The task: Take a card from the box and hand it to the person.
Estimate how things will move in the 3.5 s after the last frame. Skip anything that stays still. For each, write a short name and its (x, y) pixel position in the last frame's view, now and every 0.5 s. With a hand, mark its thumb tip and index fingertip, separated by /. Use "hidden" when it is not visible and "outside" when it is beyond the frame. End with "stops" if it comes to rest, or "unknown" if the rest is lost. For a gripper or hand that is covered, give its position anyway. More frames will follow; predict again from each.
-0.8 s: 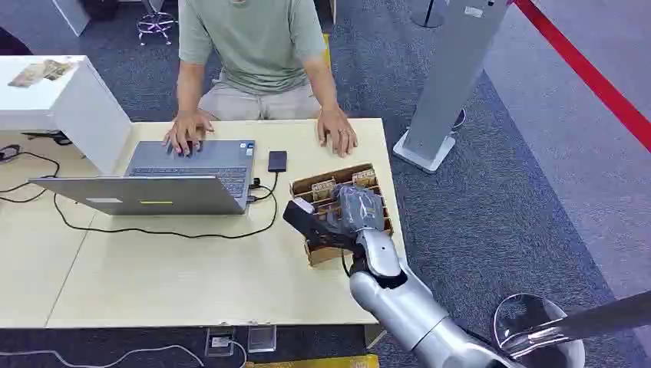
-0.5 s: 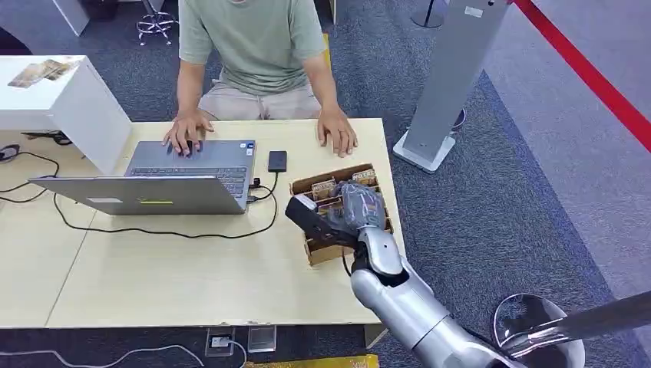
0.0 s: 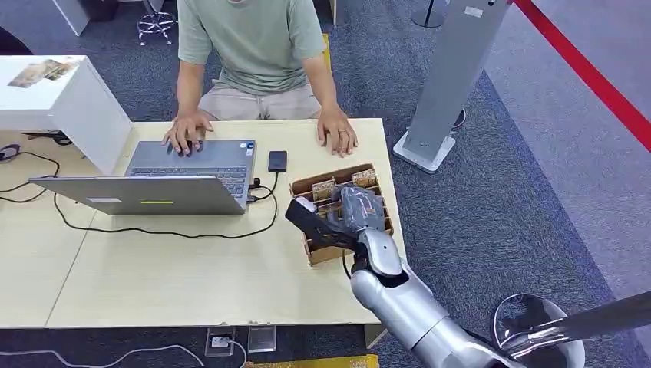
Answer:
printed card: (330, 211) (330, 211) (331, 211) (331, 199) (333, 179) (333, 150) (305, 123) (272, 120)
human hand on the left: (213, 130)/(199, 149) (213, 131)/(199, 149) (213, 131)/(199, 149) (213, 132)/(198, 149) (210, 133)/(195, 150) (207, 135)/(192, 151) (204, 131)/(192, 143) (201, 121)/(194, 130)
human hand on the right: (322, 143)/(335, 153) (322, 143)/(335, 153) (322, 144)/(335, 153) (322, 144)/(335, 153) (323, 137)/(340, 152) (321, 128)/(340, 146) (300, 125)/(308, 132) (277, 121)/(272, 125)
five-fingered robot hand: (331, 212)/(339, 193) (331, 215)/(336, 199) (332, 213)/(337, 200) (331, 202)/(338, 191) (334, 184)/(341, 174) (335, 155)/(342, 145) (337, 137)/(344, 118) (346, 147)/(355, 116)

